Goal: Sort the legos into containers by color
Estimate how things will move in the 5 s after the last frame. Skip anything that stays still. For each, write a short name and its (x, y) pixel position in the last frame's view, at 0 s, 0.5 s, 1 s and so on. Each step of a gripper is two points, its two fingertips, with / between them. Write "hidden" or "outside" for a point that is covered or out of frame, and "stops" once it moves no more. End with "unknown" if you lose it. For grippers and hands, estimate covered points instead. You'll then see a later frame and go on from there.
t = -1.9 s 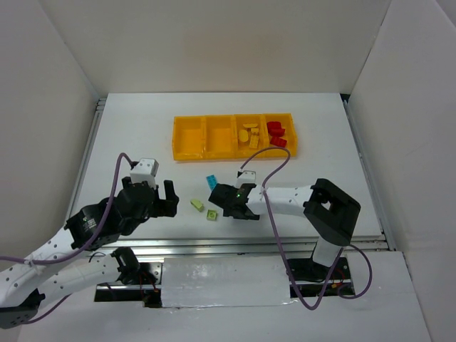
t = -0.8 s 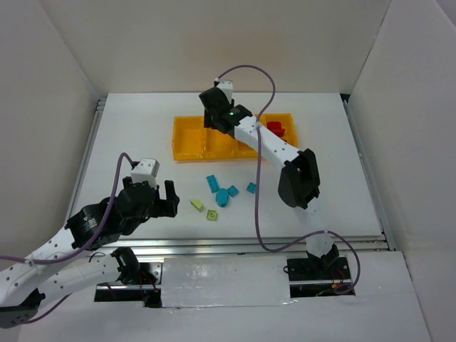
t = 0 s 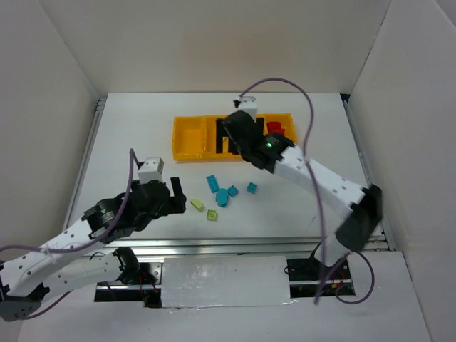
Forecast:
long light green brick: (197, 204) hidden hidden hidden hidden (221, 140) (225, 142) stops
robot's left gripper: (160, 199)/(185, 197) (180, 208)/(202, 197) (188, 206)/(201, 197) (193, 205)/(198, 201) (204, 145)/(211, 144) (203, 133)/(222, 131) (191, 148)/(214, 148) (199, 213)/(220, 219) (200, 214)/(217, 218) (198, 205)/(208, 207) (209, 140)/(218, 140)
robot's right gripper: (223, 142)/(249, 141) (242, 181)/(268, 181) (243, 190)/(268, 189) (246, 188)/(272, 187) (249, 187)/(275, 187) (250, 190)/(275, 189) (252, 190)/(277, 189) (251, 193)/(276, 191) (250, 194)/(274, 193) (250, 196)/(275, 194) (257, 189)/(282, 190)

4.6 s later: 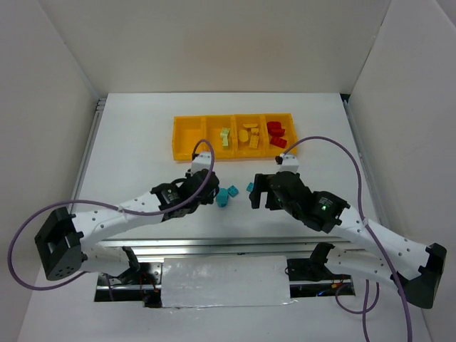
long teal brick: hidden (212, 183) (212, 183) (212, 183) (212, 183) (195, 178) hidden (194, 133) stops
robot's left gripper: (202, 189)/(211, 190) (213, 132)/(222, 133) (196, 144)/(218, 142) (197, 176)/(217, 171) (204, 182)/(215, 179) (189, 176)/(198, 174) (169, 128)/(178, 126) (170, 125)/(192, 121) (206, 173)/(230, 176) (210, 195)/(232, 198) (212, 199)/(227, 201)

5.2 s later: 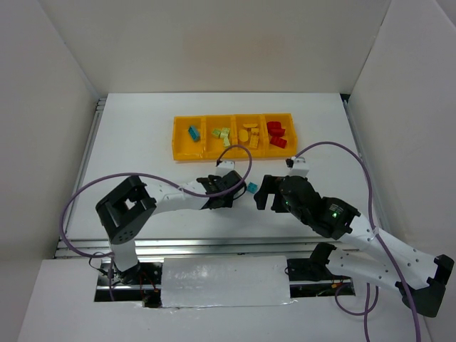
small square teal brick: hidden (232, 191) (232, 191) (232, 191) (232, 191) (232, 191) hidden hidden hidden hidden (183, 139)
robot's left gripper: (214, 197)/(226, 199) (192, 178)/(205, 177) (183, 132)/(194, 130) (175, 144)/(197, 138) (214, 184)/(235, 176) (223, 192)/(240, 184) (227, 192)/(233, 189) (187, 155)/(195, 151) (168, 133)/(187, 128) (195, 155)/(218, 151) (244, 177)/(265, 185)
robot's right gripper: (256, 195)/(280, 196) (255, 196)/(280, 196) (252, 198)/(276, 197) (253, 197)/(277, 197) (264, 191)/(288, 195) (265, 191)/(289, 195) (265, 192)/(289, 195) (264, 193)/(288, 195) (261, 195)/(285, 196) (265, 192)/(290, 195) (275, 189)/(300, 194)

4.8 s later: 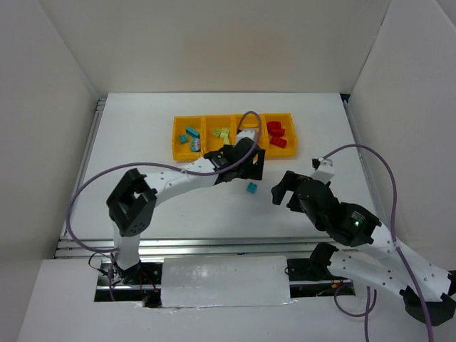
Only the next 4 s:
small square teal brick: (252, 187) (252, 187) (252, 187) hidden hidden (187, 145) stops
robot's left gripper: (236, 169)/(259, 172) (247, 177)/(264, 185) (250, 183)/(258, 188) (226, 167)/(234, 170) (188, 125)/(197, 125) (172, 131)/(193, 130) (171, 129)/(192, 127) (141, 144)/(166, 136) (97, 184)/(124, 173)
robot's right gripper: (273, 188)/(298, 194) (273, 192)/(297, 196) (272, 193)/(297, 196) (271, 192)/(296, 195) (269, 193)/(294, 196) (267, 194)/(292, 196) (267, 194)/(292, 196) (284, 179)/(310, 183) (339, 178)/(362, 183)

